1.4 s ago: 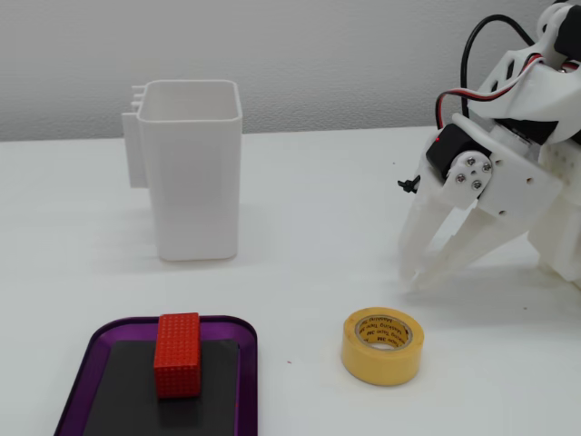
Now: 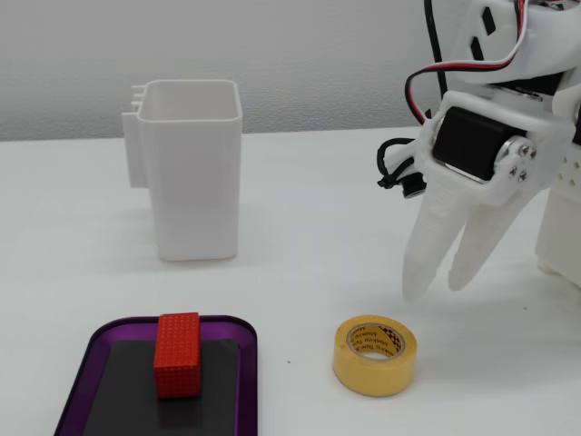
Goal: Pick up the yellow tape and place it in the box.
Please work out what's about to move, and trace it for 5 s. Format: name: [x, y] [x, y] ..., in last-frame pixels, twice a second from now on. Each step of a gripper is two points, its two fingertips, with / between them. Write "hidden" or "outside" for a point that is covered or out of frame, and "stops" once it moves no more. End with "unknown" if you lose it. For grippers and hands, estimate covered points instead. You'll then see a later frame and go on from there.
yellow tape roll: [375, 355] [377, 355] [384, 352] [337, 287] [238, 324] [184, 383] [167, 393] [156, 419] [154, 425] stops
gripper: [446, 247]/[415, 228] [430, 280]/[400, 261] [415, 304]/[386, 284] [383, 299]/[383, 298] [274, 269]/[273, 269] [223, 395]/[222, 394] [219, 377]/[218, 376] [220, 370]/[209, 354] [255, 76]/[233, 64] outside [440, 167]/[429, 154]

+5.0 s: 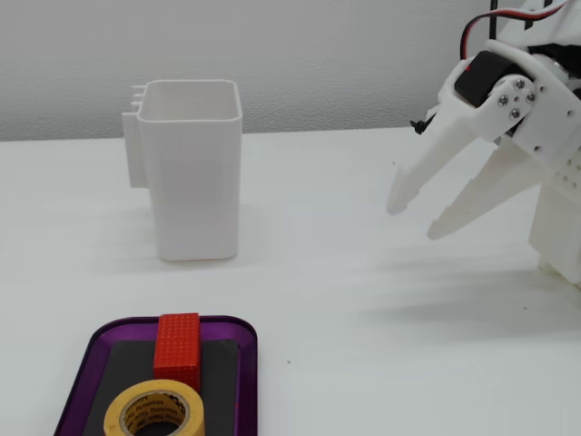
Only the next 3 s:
gripper: [440, 167]/[429, 154] [441, 243]/[434, 232] [442, 243]/[442, 242] stops

